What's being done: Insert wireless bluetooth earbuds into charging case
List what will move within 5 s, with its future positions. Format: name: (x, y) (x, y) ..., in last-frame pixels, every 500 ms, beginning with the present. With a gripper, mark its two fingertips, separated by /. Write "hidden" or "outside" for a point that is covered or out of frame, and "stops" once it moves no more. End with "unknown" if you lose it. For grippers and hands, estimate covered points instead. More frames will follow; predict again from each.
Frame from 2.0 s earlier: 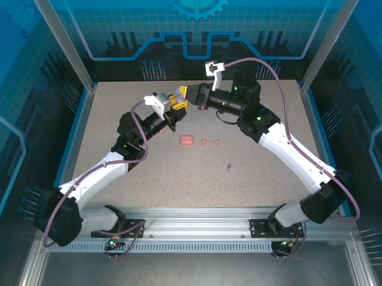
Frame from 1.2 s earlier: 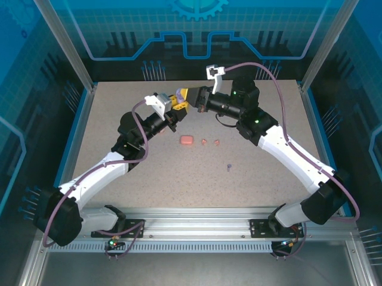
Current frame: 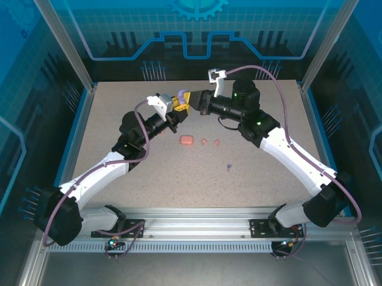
robot's right gripper: (186, 94)/(188, 94) (185, 91)/(193, 91) (188, 91)/(198, 92) (178, 95)/(188, 96) (178, 98)/(188, 98) (228, 116)/(239, 122) (230, 155)/(240, 159) (226, 164)/(234, 166) (227, 164)/(234, 166) stops

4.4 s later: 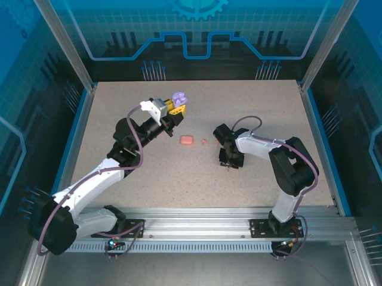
purple round charging case: (179, 99) (179, 99) (180, 98) (186, 97) (192, 96) (194, 95) (194, 96) (195, 97) (195, 97) (196, 97) (198, 99)
purple earbud: (177, 101) (177, 101) (178, 100) (184, 98) (190, 97) (192, 97) (192, 98) (193, 99) (193, 99) (193, 99) (196, 100)
purple earbud: (229, 167) (229, 167) hidden (217, 83) (208, 84) (200, 90) (198, 94) (198, 96) (198, 98) (199, 98) (202, 100)
robot's left gripper: (179, 99)/(183, 102) (179, 99)/(183, 103) (180, 99)/(183, 102) (185, 96)/(188, 99) (192, 95)/(196, 99) (194, 95)/(197, 98) (194, 96)/(198, 99) (195, 96)/(198, 100) (195, 97)/(198, 100) stops
robot's right gripper: (227, 165)/(233, 166) (229, 165)/(231, 166) (225, 143)/(228, 144) (222, 84)/(224, 85) (208, 75)/(210, 76) (201, 83)/(203, 83) (200, 86)/(202, 87) (199, 89)/(201, 90) (196, 91)/(203, 93) (207, 74)/(217, 78) (192, 82)/(194, 82)

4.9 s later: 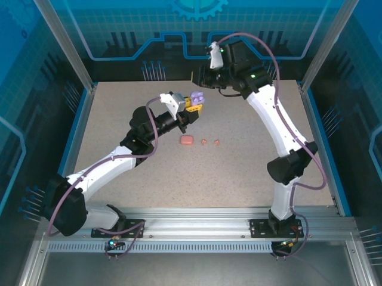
purple round charging case: (198, 99) (201, 101) (201, 101) (205, 106) (204, 105) (180, 127) (164, 145) stops
purple earbud: (196, 100) (199, 102) (199, 102) (202, 107) hidden hidden hidden hidden hidden hidden hidden
purple earbud: (201, 99) (205, 102) (204, 101) (208, 107) hidden hidden hidden hidden hidden hidden hidden
robot's left gripper: (197, 98)/(200, 102) (201, 101)/(204, 105) (200, 101)/(203, 104) (204, 105)/(207, 109) (204, 103)/(206, 107) (180, 128)/(183, 128) (166, 142)/(169, 141) (159, 146)/(168, 139) (142, 134)/(157, 122) (131, 119)/(147, 107) (129, 117)/(145, 105)
robot's right gripper: (193, 77)/(195, 77) (200, 90)/(203, 90) (198, 81)/(200, 81) (195, 90)/(196, 90) (198, 90)/(202, 91) (215, 107)/(223, 111) (211, 124)/(220, 128) (201, 126)/(213, 131) (185, 127)/(200, 130) (177, 135)/(193, 137) (180, 139)/(195, 141)

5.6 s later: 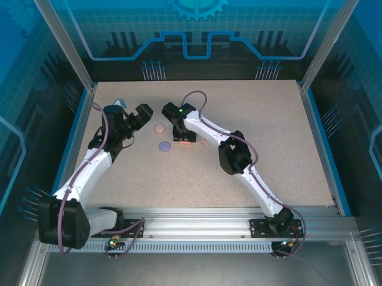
coral rectangular charging case: (186, 140) (188, 140) (189, 141) (187, 141) (190, 142) (190, 142) (189, 142) (189, 142) (189, 142) (190, 137) (191, 131)
robot's left gripper: (134, 119)/(148, 107) (141, 132)/(152, 120) (164, 153)/(175, 144) (173, 148)/(181, 142) (180, 143)/(186, 138) (183, 143)/(188, 140) (185, 141)/(187, 139) (185, 140)/(189, 137) (186, 139)/(188, 138) (186, 135)/(188, 134) (190, 125)/(192, 125)
robot's right gripper: (181, 139)/(191, 140) (185, 141)/(195, 143) (185, 138)/(194, 142) (182, 139)/(191, 144) (184, 139)/(192, 145) (183, 140)/(191, 146) (183, 138)/(191, 144) (183, 137)/(191, 143) (182, 135)/(192, 143) (209, 108)/(220, 119) (204, 127)/(213, 132)

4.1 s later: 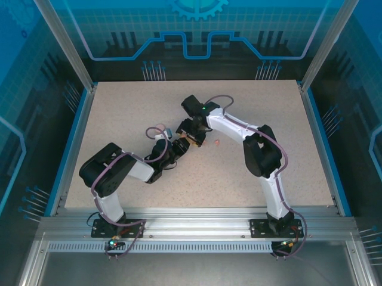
coral rectangular charging case: (189, 142) (190, 136) (191, 130) (192, 127) (192, 128) (193, 127) (193, 126) (193, 126) (196, 121) (198, 118) (198, 122)
robot's left gripper: (186, 140)/(188, 138) (185, 130)/(187, 130) (191, 125)/(192, 125) (192, 127)/(193, 127) (192, 128)/(193, 128) (192, 126)/(194, 126) (193, 126)/(194, 126) (193, 126)/(195, 126) (188, 121)/(197, 122) (189, 117)/(197, 121) (194, 127)/(198, 129)
robot's right gripper: (182, 134)/(194, 143) (212, 112)/(224, 122) (201, 126)/(210, 129) (196, 125)/(203, 127) (205, 128)/(212, 132) (199, 128)/(204, 130) (198, 129)/(201, 131) (198, 129)/(198, 129) (201, 123)/(201, 123) (206, 122)/(206, 122) (205, 129)/(205, 129)

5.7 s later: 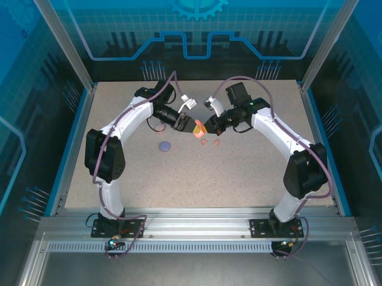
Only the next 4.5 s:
coral rectangular charging case: (199, 129) (197, 127) (183, 118) (171, 111) (166, 108) (162, 106) (162, 104) (164, 103) (165, 103) (167, 103)
robot's left gripper: (197, 132)/(200, 133) (198, 131)/(200, 131) (181, 119)/(183, 120) (172, 106)/(176, 108) (166, 103)/(170, 104) (160, 105)/(164, 106) (161, 105)/(166, 106) (164, 104)/(168, 105) stops
robot's right gripper: (204, 128)/(204, 128) (204, 127)/(206, 126) (216, 117)/(225, 117) (201, 131)/(213, 132) (194, 131)/(209, 133) (189, 132)/(203, 135) (193, 138)/(206, 141) (197, 140)/(209, 143) (197, 140)/(209, 144) (201, 139)/(210, 143)

